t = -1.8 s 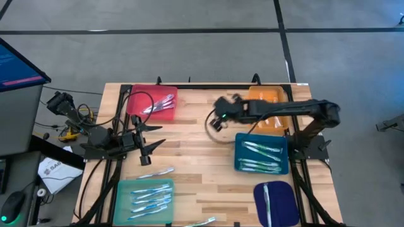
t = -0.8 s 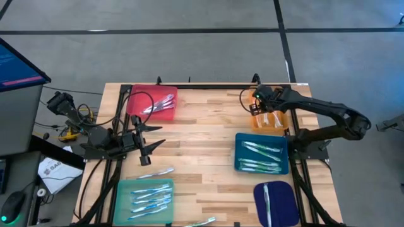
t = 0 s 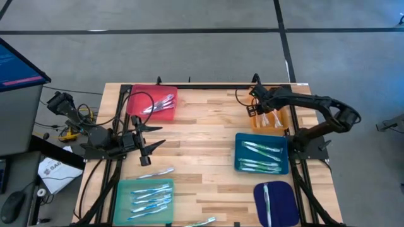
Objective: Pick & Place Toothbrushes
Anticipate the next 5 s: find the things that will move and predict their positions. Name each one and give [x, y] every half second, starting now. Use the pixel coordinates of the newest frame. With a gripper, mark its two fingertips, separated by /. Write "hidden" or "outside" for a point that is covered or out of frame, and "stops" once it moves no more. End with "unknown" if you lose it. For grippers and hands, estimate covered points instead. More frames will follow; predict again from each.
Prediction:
robot's left gripper: [163, 128]/[166, 140] [163, 128]/[166, 140] [163, 128]/[166, 140] [165, 138]/[165, 150] [168, 147]/[167, 160] [169, 159]/[165, 171] [170, 167]/[165, 179] [169, 170]/[163, 182] [166, 174]/[160, 185] stops
robot's right gripper: [259, 110]/[262, 109] [254, 107]/[262, 104] [251, 116]/[256, 113] [245, 150]/[248, 147] [255, 203]/[259, 201] [264, 215]/[266, 214] [262, 215]/[264, 214] [266, 216]/[274, 213] [273, 212]/[281, 209] [267, 214]/[275, 211] [265, 211]/[272, 209]

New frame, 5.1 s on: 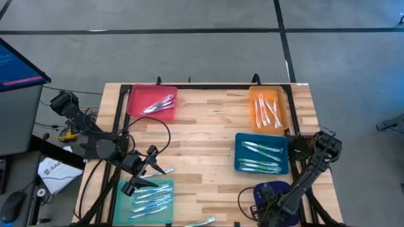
green wrapped toothbrush: [268, 205] [267, 205] [267, 205] [266, 205] [266, 205] [265, 206] [260, 200] [244, 191] [218, 198] [193, 206] [177, 203]
robot's right gripper: [265, 211]/[272, 209] [265, 211]/[270, 210] [267, 211]/[270, 210] [267, 211]/[270, 210] [268, 213]/[270, 212] [271, 210]/[272, 210] [267, 207]/[268, 207] [238, 190]/[239, 189] [205, 171]/[206, 170] [186, 185]/[186, 184] [177, 203]/[177, 203]

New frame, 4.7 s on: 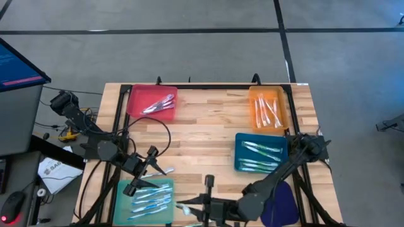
green wrapped toothbrush: [183, 209] [174, 200] [169, 197] [178, 213] [169, 197] [167, 193] [166, 190] [166, 189] [168, 187] [170, 186] [173, 187]
robot's left gripper: [166, 175]/[160, 187] [165, 178]/[158, 189] [170, 175]/[165, 187] [167, 182]/[160, 193] [167, 182]/[160, 194] [169, 182]/[162, 193] [173, 181]/[167, 193] [170, 186]/[168, 190] [169, 189]/[168, 190] [169, 189]/[168, 190] [172, 184]/[172, 185]
robot's right gripper: [177, 204]/[177, 203] [170, 193]/[170, 192] [163, 194]/[164, 194] [173, 209]/[173, 208] [165, 193]/[166, 192] [164, 189]/[165, 189] [163, 186]/[164, 185] [164, 187]/[164, 186] [163, 189]/[164, 184] [167, 190]/[174, 173] [186, 205]/[193, 185]

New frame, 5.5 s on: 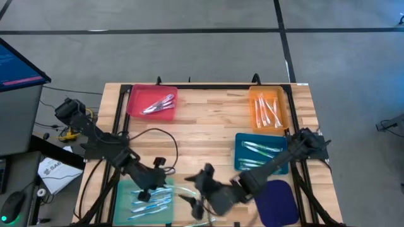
green wrapped toothbrush: [176, 189] [182, 192] [181, 192] [181, 192] [181, 192] [182, 191] [189, 192] [203, 191] [217, 186] [233, 180] [251, 171]
robot's left gripper: [166, 186]/[165, 187] [169, 188]/[169, 189] [170, 189]/[170, 190] [170, 189]/[170, 190] [171, 188]/[170, 189] [171, 187]/[170, 190] [163, 185]/[160, 193] [158, 188]/[154, 197] [159, 190]/[155, 198] [156, 197]/[151, 206] [154, 202]/[149, 210]
robot's right gripper: [179, 196]/[185, 180] [186, 201]/[189, 186] [179, 194]/[183, 180] [177, 200]/[180, 186] [178, 195]/[179, 189] [180, 191]/[180, 190] [184, 190]/[184, 189] [201, 186]/[201, 185] [219, 180]/[219, 179] [229, 177]/[230, 176] [245, 170]/[246, 169]

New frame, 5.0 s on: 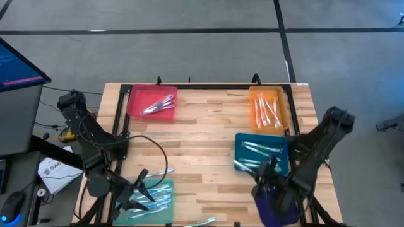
green wrapped toothbrush: [251, 171] [259, 159] [260, 154] stops
robot's left gripper: [154, 202]/[149, 210] [165, 192]/[160, 200] [167, 191]/[162, 198] [165, 194]/[160, 202] [166, 194]/[160, 202] [167, 192]/[162, 200] [169, 161]/[168, 168] [154, 152]/[153, 158] [155, 150]/[155, 155] [160, 154]/[161, 157] [151, 172]/[152, 176]
robot's right gripper: [245, 170]/[246, 169] [256, 156]/[256, 156] [253, 158]/[253, 157] [260, 157]/[262, 154] [257, 161]/[262, 152] [245, 152]/[249, 139] [219, 146]/[220, 129] [191, 144]/[192, 130] [185, 142]/[182, 128] [185, 135]/[183, 122] [184, 143]/[182, 129]

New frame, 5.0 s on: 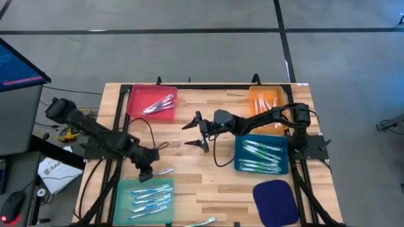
pink wrapped toothbrush: [156, 173] [156, 173] [155, 166] [155, 160] [155, 160] [154, 160] [153, 159] [154, 152] [155, 126] [156, 110] [156, 101]
robot's left gripper: [151, 172]/[152, 176] [152, 170]/[152, 174] [151, 165]/[152, 169] [152, 155]/[153, 158] [155, 155]/[156, 159] [155, 150]/[158, 158] [155, 151]/[157, 160] [157, 155]/[157, 156] [157, 130]/[158, 131] [155, 94]/[156, 94] [155, 96]/[155, 96]
robot's right gripper: [184, 143]/[182, 129] [185, 152]/[181, 138] [185, 157]/[181, 143] [186, 157]/[181, 143] [185, 157]/[182, 143] [186, 157]/[182, 143] [186, 157]/[182, 144] [186, 158]/[183, 144] [186, 159]/[183, 145] [187, 162]/[183, 148] [188, 164]/[184, 151]

